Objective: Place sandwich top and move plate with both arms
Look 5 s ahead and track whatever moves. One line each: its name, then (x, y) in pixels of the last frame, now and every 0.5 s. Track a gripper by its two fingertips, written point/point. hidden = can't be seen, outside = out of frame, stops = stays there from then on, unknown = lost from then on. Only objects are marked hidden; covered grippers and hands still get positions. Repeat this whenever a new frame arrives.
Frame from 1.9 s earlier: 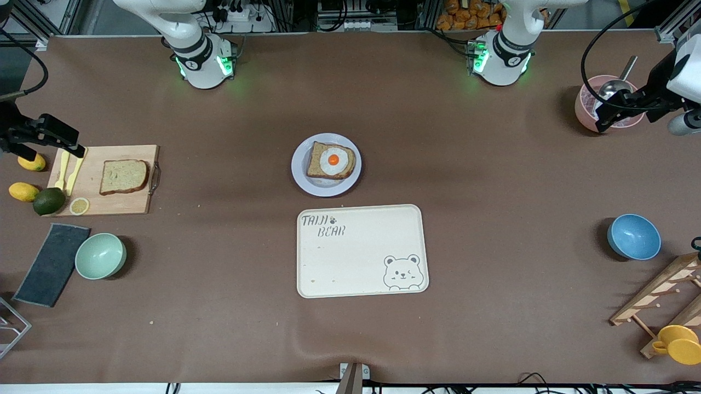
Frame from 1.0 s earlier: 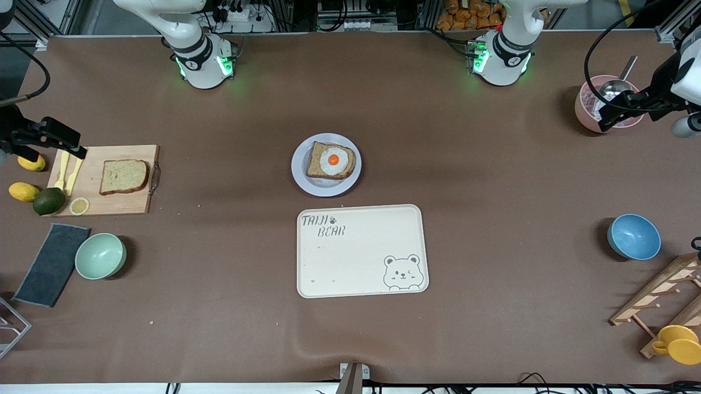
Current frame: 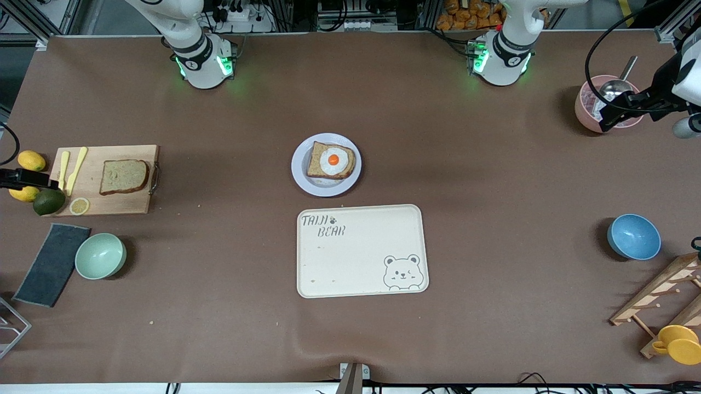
plain bread slice: (124, 176) (124, 176) (124, 176) (124, 176) (124, 176) (124, 176) (124, 176) (122, 178) (125, 180) (194, 183) (262, 187)
robot's left gripper: (604, 128)/(650, 118) (607, 128)/(653, 118) (608, 128)/(654, 118) (616, 129)/(662, 118) (609, 139)/(650, 129) (597, 149)/(637, 140) (593, 152)/(633, 143) (593, 153)/(632, 144) (594, 153)/(634, 144) (590, 153)/(629, 144) (577, 152)/(610, 145)
robot's right gripper: (24, 187)/(56, 186) (63, 194)/(90, 190) (78, 198)/(99, 192) (94, 201)/(108, 196) (98, 197)/(109, 193) (99, 192)/(107, 189) (102, 191)/(109, 188) (104, 190)/(106, 189) (99, 194)/(100, 193) (174, 207)/(175, 207) (252, 204)/(254, 203)

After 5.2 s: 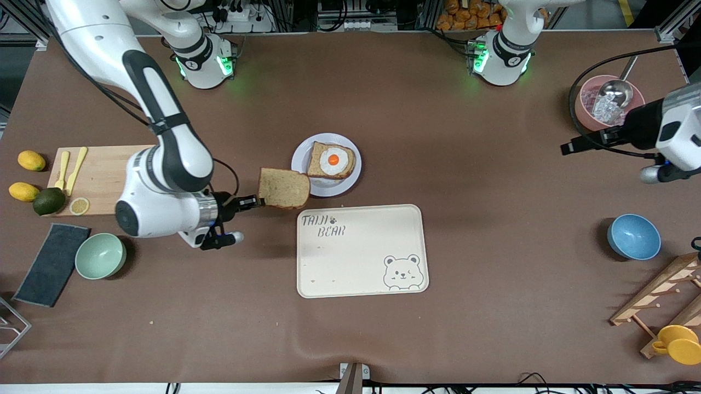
plain bread slice: (284, 188) (302, 177) (321, 166) (329, 160) stops
robot's left gripper: (562, 151)/(592, 144) (519, 157)/(540, 150) (483, 157)/(500, 157) (450, 157)/(462, 165) (423, 158)/(430, 168) (406, 160)/(412, 170) (396, 162)/(402, 171) (391, 158)/(398, 168) (383, 150)/(389, 160) (371, 149)/(376, 157) (362, 156)/(366, 162)
robot's right gripper: (262, 201)/(264, 201) (295, 188)/(296, 188) (300, 174)/(301, 174) (312, 168)/(314, 168) (301, 172)/(309, 171) (280, 178)/(302, 174) (217, 199)/(238, 196) (138, 213)/(164, 210) (64, 214)/(94, 208) (58, 173)/(99, 169) (24, 158)/(69, 156)

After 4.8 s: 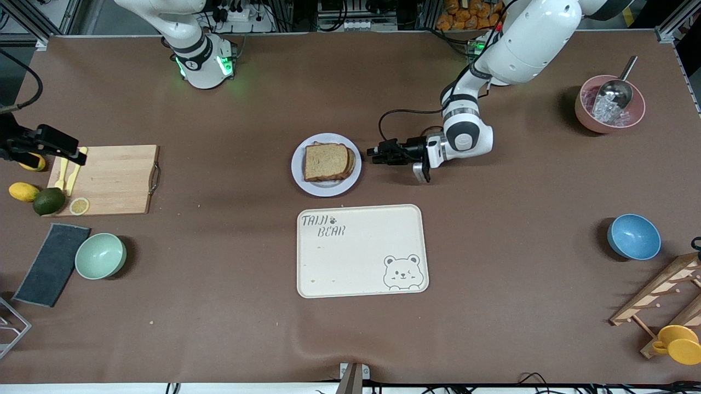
plain bread slice: (325, 161) (325, 161) (325, 161) (325, 161) (325, 161) (325, 161) (325, 161) (324, 162) (321, 164) (317, 166) (318, 175)
round white plate: (326, 165) (326, 165) (326, 165) (326, 165) (326, 165) (326, 165) (326, 165) (325, 165) (322, 167) (319, 169) (319, 178)
bread slice with fried egg: (331, 161) (331, 161) (331, 161) (331, 161) (331, 161) (331, 161) (331, 161) (330, 162) (326, 163) (323, 165) (324, 174)
robot's left gripper: (367, 154)/(372, 160) (359, 158)/(363, 163) (356, 162)/(360, 166) (356, 163)/(359, 166) (356, 164)/(358, 166) (357, 164)/(358, 165) (357, 164)/(357, 165) (357, 165)/(357, 165) (354, 165)/(354, 166) (350, 166)/(350, 167) (351, 173)/(351, 174)
robot's right gripper: (39, 164)/(82, 161) (27, 155)/(73, 152) (42, 156)/(88, 152) (59, 155)/(105, 149) (56, 154)/(102, 148) (46, 151)/(91, 150) stops

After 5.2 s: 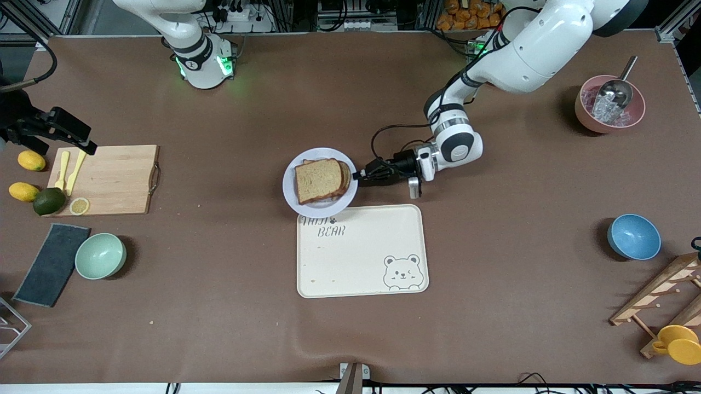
plain bread slice: (319, 180) (343, 210) (362, 231) (379, 249) stops
round white plate: (320, 183) (344, 211) (363, 232) (381, 249) stops
bread slice with fried egg: (325, 178) (348, 207) (366, 227) (383, 244) stops
robot's left gripper: (353, 177)/(353, 178) (379, 203)/(379, 203) (399, 224)/(399, 225) (412, 234)/(412, 234) (413, 234)/(414, 235) (411, 233)/(411, 234) (416, 233)/(418, 237) (431, 237)/(433, 240) (441, 240)/(445, 242) (450, 235)/(457, 238) (471, 235)/(482, 238)

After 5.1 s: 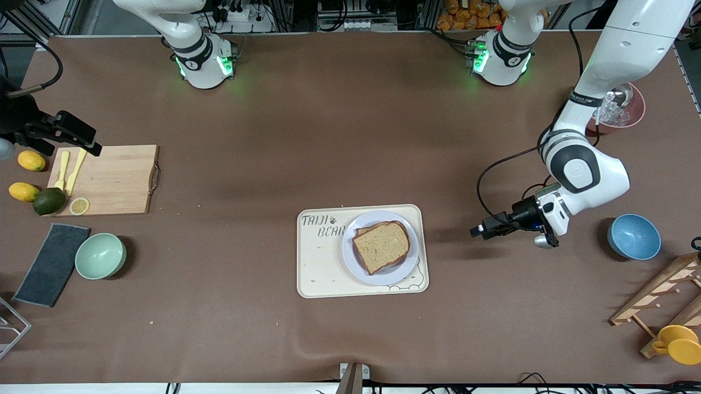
robot's left gripper: (472, 235)/(483, 238) (475, 234)/(491, 236) (482, 227)/(504, 227) (511, 210)/(544, 208) (570, 194)/(614, 189) (599, 182)/(647, 174) (615, 173)/(664, 163) (616, 159)/(665, 148) (625, 155)/(674, 142) (619, 160)/(667, 148) (613, 163)/(660, 152)

